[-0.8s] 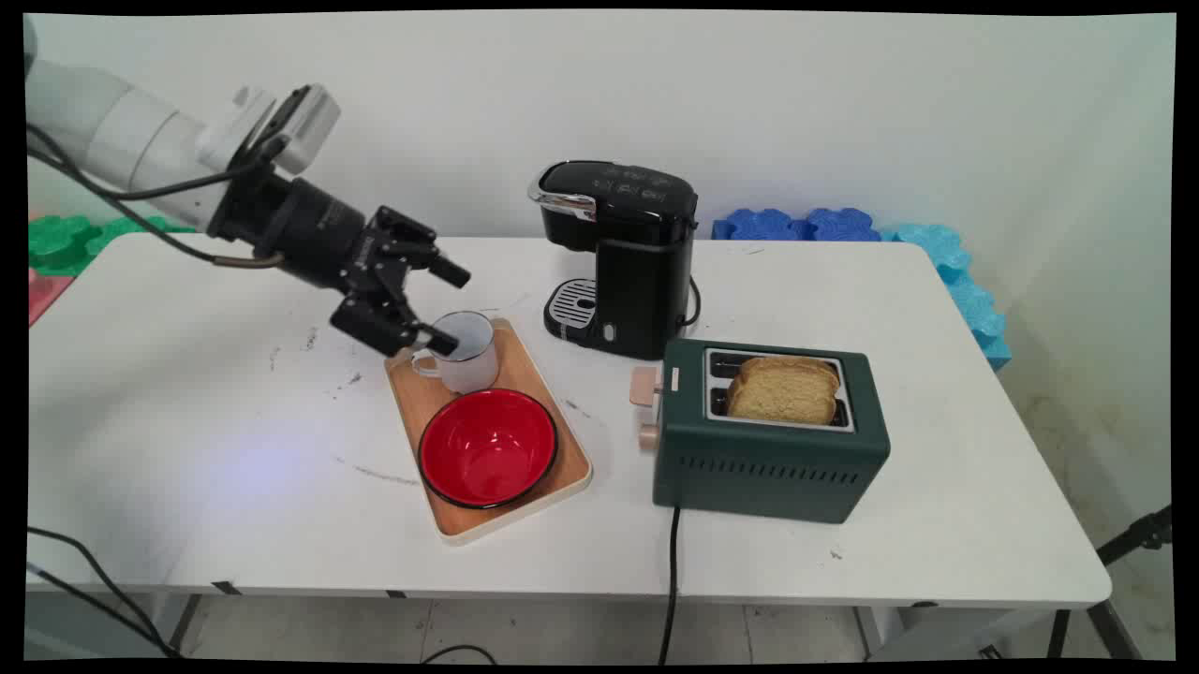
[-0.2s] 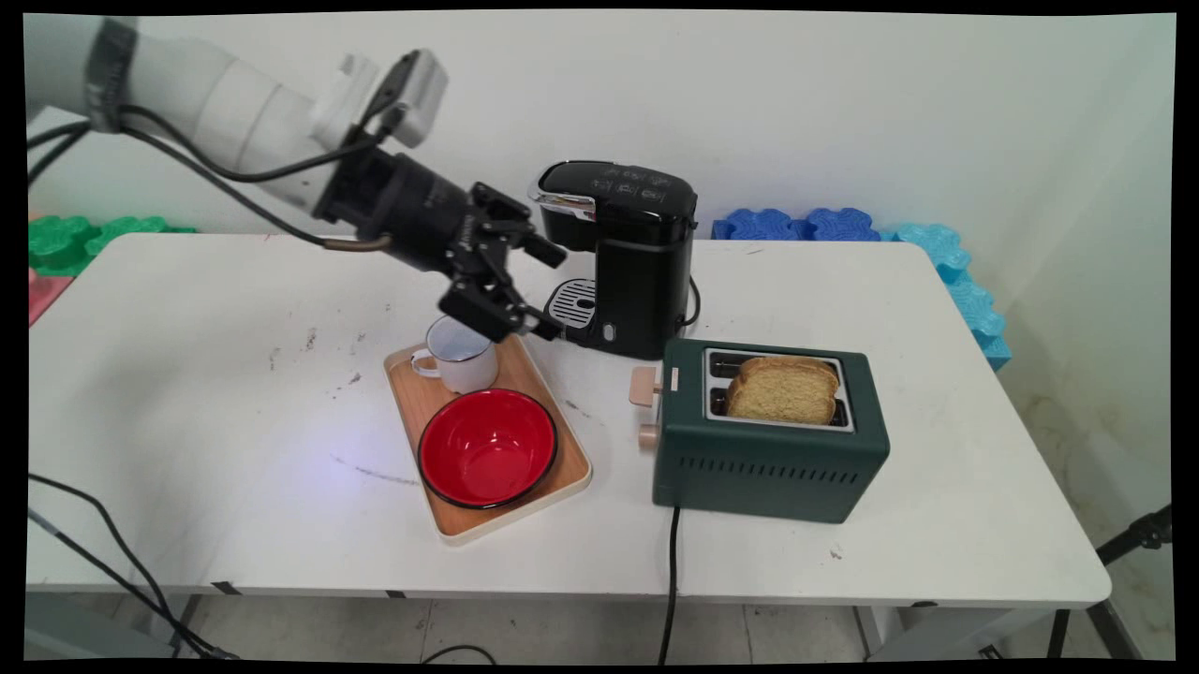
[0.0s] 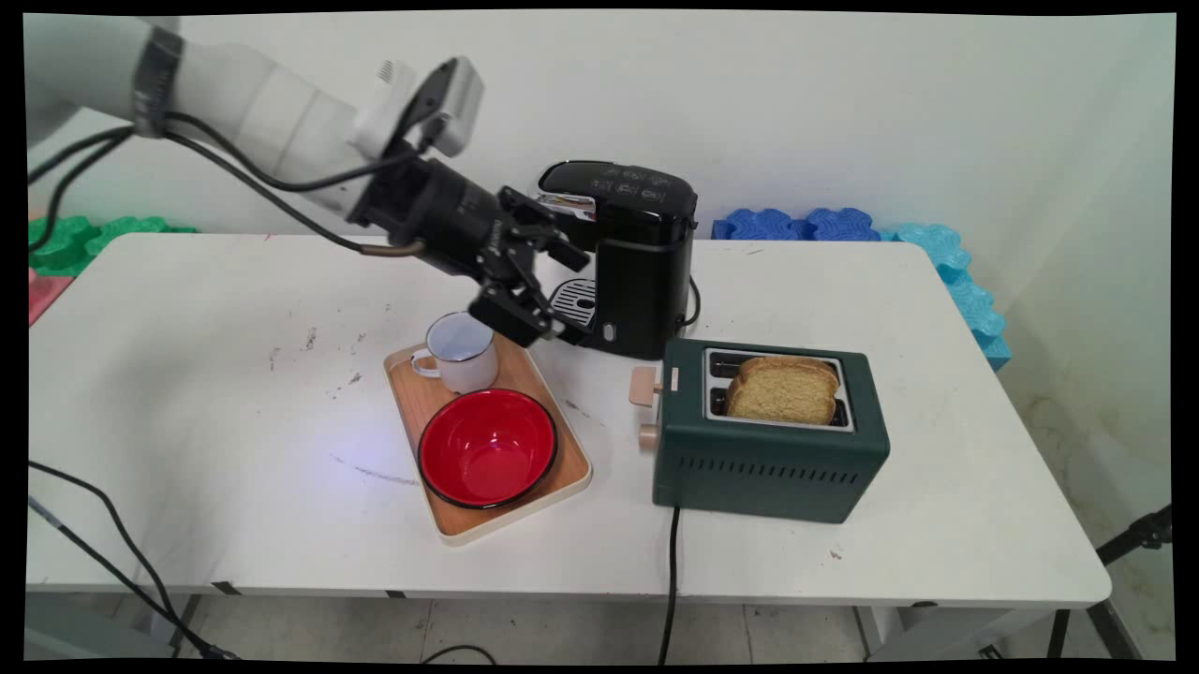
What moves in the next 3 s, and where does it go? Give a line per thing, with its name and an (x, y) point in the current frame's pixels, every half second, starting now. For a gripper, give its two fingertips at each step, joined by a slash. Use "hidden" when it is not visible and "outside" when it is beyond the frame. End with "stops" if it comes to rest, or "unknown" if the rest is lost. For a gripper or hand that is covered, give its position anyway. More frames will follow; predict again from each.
pink toaster lever: (643, 386) (643, 386) (643, 386) (643, 389) (643, 395) (644, 405) (644, 414)
slice of bread: (781, 397) (781, 397) (781, 397) (781, 400) (781, 406) (781, 414) (781, 423)
black robot gripper: (585, 264)/(577, 339) (629, 298)/(628, 334) (644, 337)/(643, 343) (653, 356)/(650, 363) (663, 374)/(658, 382) (665, 386)/(659, 394) (663, 395)/(658, 403)

